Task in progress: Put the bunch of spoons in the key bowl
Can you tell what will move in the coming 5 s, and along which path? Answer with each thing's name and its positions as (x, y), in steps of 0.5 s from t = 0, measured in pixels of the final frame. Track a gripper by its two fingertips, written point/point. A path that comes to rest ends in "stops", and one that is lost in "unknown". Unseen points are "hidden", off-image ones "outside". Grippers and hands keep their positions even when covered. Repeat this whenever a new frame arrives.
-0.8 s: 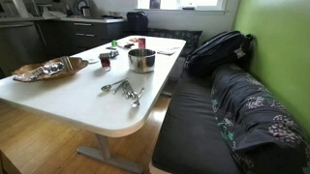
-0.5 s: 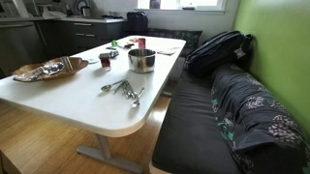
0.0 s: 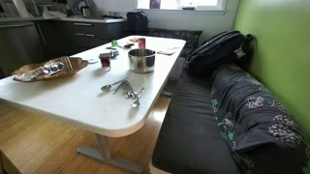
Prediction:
bunch of metal measuring spoons: (120, 88) (120, 88) (120, 88) (120, 88) (120, 88) (120, 89) (121, 89) (121, 90) (122, 83) (113, 63) (106, 56)
single metal spoon: (138, 99) (138, 99) (138, 99) (138, 99) (138, 99) (139, 99) (142, 98) (145, 98) (152, 125) (138, 159) hidden
gripper: (64, 5)/(64, 4) (82, 64)/(89, 58) (100, 64)/(107, 56) (117, 77)/(125, 66) (118, 78)/(126, 67) (124, 85)/(131, 75) (127, 83)/(133, 77) (127, 84)/(128, 82) (127, 75)/(127, 75) (114, 53)/(114, 53) (109, 44)/(109, 43)

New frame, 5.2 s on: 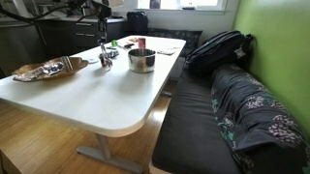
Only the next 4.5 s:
bunch of metal measuring spoons: (105, 56) (97, 51) (88, 46) (80, 43) (74, 43) (67, 43) (62, 45) (60, 53) (57, 61) (56, 66)
gripper: (104, 43)/(104, 42) (89, 32)/(89, 32) (82, 30)/(82, 30) (82, 30)/(82, 30) (80, 27)/(80, 27) (77, 28)/(77, 28) (56, 29)/(56, 28) (41, 35)/(41, 34) (40, 40)/(39, 40) (60, 40)/(54, 36)

